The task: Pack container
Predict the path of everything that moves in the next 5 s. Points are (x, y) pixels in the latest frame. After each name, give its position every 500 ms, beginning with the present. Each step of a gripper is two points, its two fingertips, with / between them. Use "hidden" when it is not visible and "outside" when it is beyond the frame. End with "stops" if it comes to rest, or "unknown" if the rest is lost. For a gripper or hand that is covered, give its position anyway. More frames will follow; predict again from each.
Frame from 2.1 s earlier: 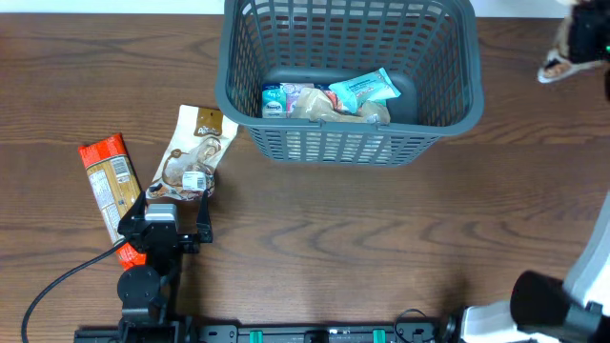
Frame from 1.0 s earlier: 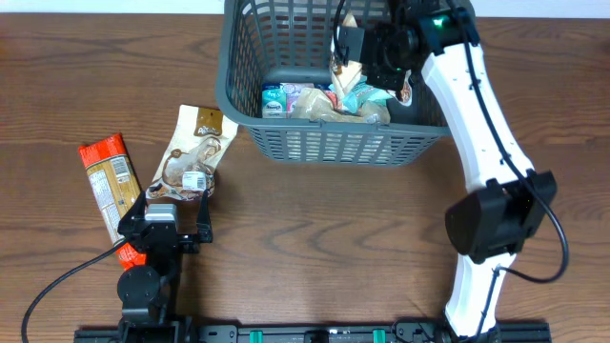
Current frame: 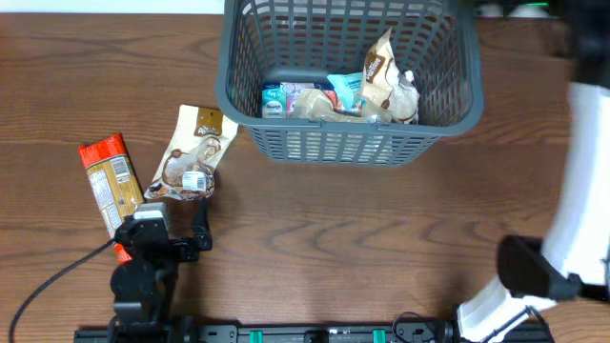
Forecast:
beige and brown snack pouch: (193, 156) (193, 156) (193, 156) (193, 156) (193, 156) (193, 157) (193, 158) (191, 154) (187, 148) (182, 69) (238, 33)
robot's left gripper: (145, 204)/(197, 201) (124, 159)/(184, 155) (136, 134)/(190, 135) (139, 146)/(187, 145) (145, 139)/(190, 144) (170, 150)/(211, 160) (174, 156)/(214, 166) (191, 164)/(201, 166) (185, 144)/(193, 145) (148, 60)/(159, 61) outside
robot's right gripper: outside (567, 53)/outside (476, 128)/(511, 143) (468, 136)/(503, 149) (471, 138)/(507, 151) stops

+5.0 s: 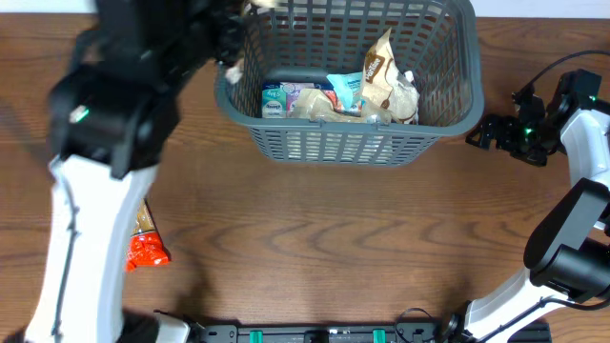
beige and brown snack pouch: (238, 33) (261, 55) (283, 76) (305, 97) stops
robot's left gripper: outside (310, 30)/(314, 39) (295, 36)/(312, 82) outside/(280, 40) (7, 66)/(89, 66) (43, 178)/(97, 151) (78, 196)/(124, 170) (91, 196)/(138, 179) (100, 198)/(144, 183) (92, 202)/(136, 185) (99, 204)/(141, 187)

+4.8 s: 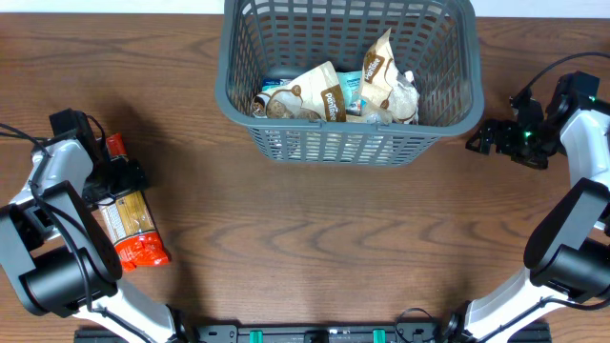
spaghetti pack with red ends: (123, 201) (127, 201) (131, 199) (137, 114) (143, 46) hidden hidden (319, 55) (323, 73) stops
robot's left gripper: (98, 205)/(141, 188) (109, 199)/(132, 190) (123, 193)/(131, 189) (114, 90)/(124, 88) outside outside (322, 51)/(323, 59) (320, 56)/(321, 66) (311, 28)/(323, 76) outside (37, 7)/(111, 12)
robot's right gripper: (470, 145)/(508, 156) (470, 146)/(508, 157) (470, 146)/(507, 158) (470, 146)/(508, 157) (470, 146)/(508, 157) (470, 146)/(507, 157) (469, 148)/(507, 159) (469, 148)/(507, 159) (469, 147)/(507, 158) (528, 65)/(578, 72) (538, 36)/(605, 36)

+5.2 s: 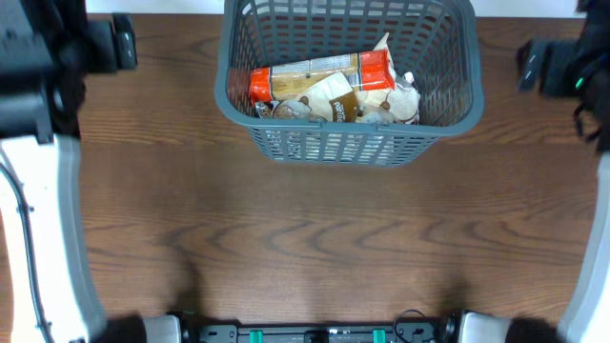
robot's left gripper: (53, 31)/(123, 34) (121, 149)/(178, 150) (130, 175)/(187, 176) stops
robot's right gripper: (517, 61)/(584, 61) (444, 184)/(499, 185) (437, 209)/(490, 210) (437, 211)/(489, 212) (437, 211)/(489, 212) (445, 196)/(500, 195) (423, 193)/(475, 186) (417, 200)/(467, 193) stops

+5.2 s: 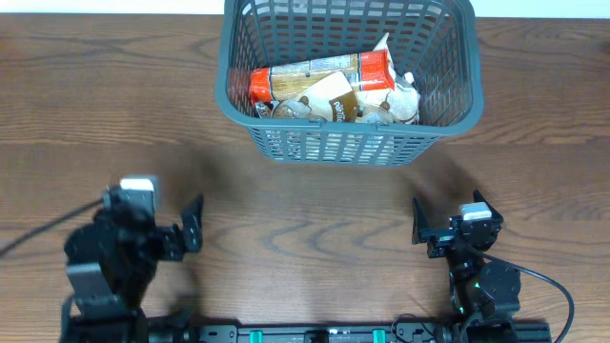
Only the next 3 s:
robot's left gripper: (138, 194)/(195, 198) (147, 185)/(203, 191) (162, 188)/(214, 197) (151, 191)/(205, 195) (147, 192)/(200, 194) stops

